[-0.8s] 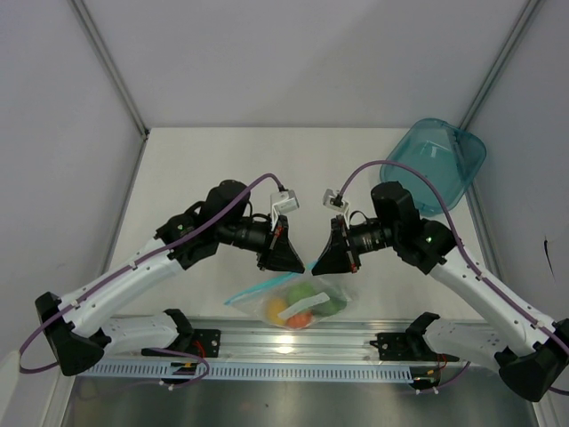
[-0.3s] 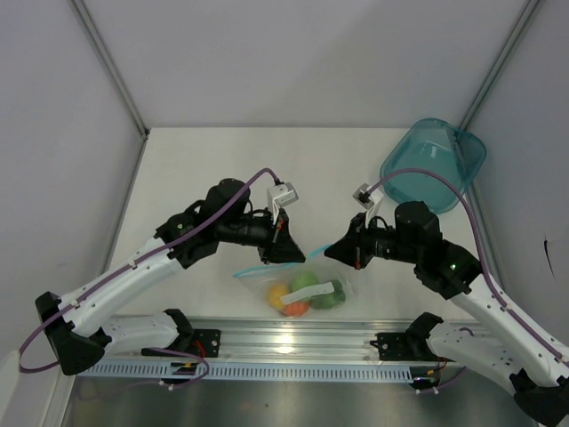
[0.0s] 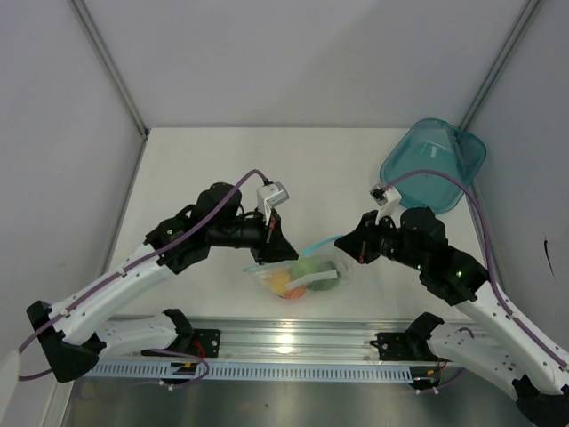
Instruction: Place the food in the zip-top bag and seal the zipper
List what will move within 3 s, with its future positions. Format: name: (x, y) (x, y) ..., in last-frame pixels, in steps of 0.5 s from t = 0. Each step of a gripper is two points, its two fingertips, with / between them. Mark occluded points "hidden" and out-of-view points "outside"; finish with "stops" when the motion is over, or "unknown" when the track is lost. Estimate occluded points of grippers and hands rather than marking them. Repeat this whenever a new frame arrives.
clear zip-top bag with toy food: (300, 270) (305, 277) (301, 279) (299, 262) (294, 209) (293, 204) (293, 204)
robot's left gripper: (297, 255)/(297, 255) (278, 264)/(278, 264) (258, 267)/(258, 267) (232, 251)/(251, 259) (205, 242)/(229, 252) (230, 262)/(251, 273) (245, 276)/(262, 284)
robot's right gripper: (337, 241)/(337, 241) (344, 242)/(344, 242) (346, 243)/(346, 243) (324, 232)/(324, 232) (311, 147)/(336, 153) (327, 206)/(358, 206) (353, 257)/(383, 261)

